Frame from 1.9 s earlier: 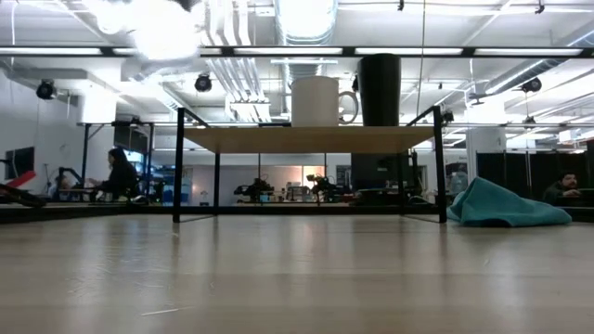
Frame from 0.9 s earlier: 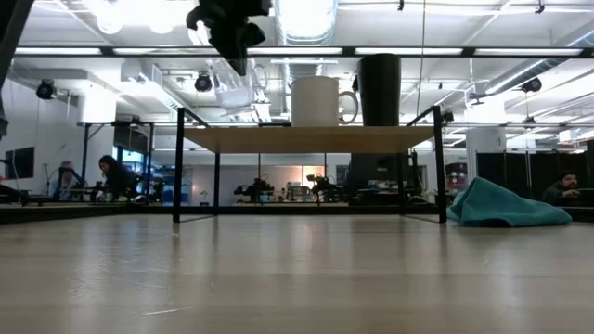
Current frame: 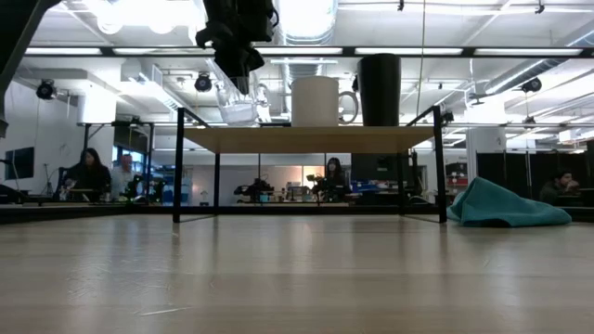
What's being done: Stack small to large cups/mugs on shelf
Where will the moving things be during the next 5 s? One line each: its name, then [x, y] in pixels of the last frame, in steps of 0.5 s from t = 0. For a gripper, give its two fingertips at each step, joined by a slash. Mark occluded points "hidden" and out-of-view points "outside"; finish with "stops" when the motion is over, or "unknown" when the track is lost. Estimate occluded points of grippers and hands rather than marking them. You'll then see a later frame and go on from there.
clear glass mug: [239, 94] [240, 94] [243, 99] [247, 104] stops
robot's left gripper: [246, 92]/[246, 92] [248, 90]/[248, 90] [249, 98]/[249, 98] [254, 98]/[254, 98] [259, 98]/[257, 98] [265, 70]/[263, 69] outside outside outside outside outside

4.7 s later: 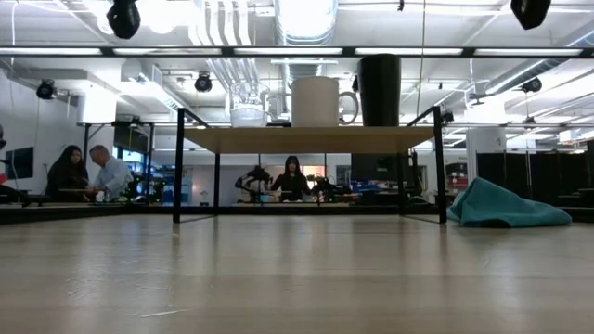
robot's left gripper: outside [158, 9]/[156, 3] [152, 37]/[149, 31] [156, 59]/[154, 54] [161, 74]/[159, 69] [164, 87]/[163, 82] stops
robot's right gripper: outside outside [509, 4]/[501, 14] [496, 45]/[489, 55] [491, 59]/[485, 69] stops

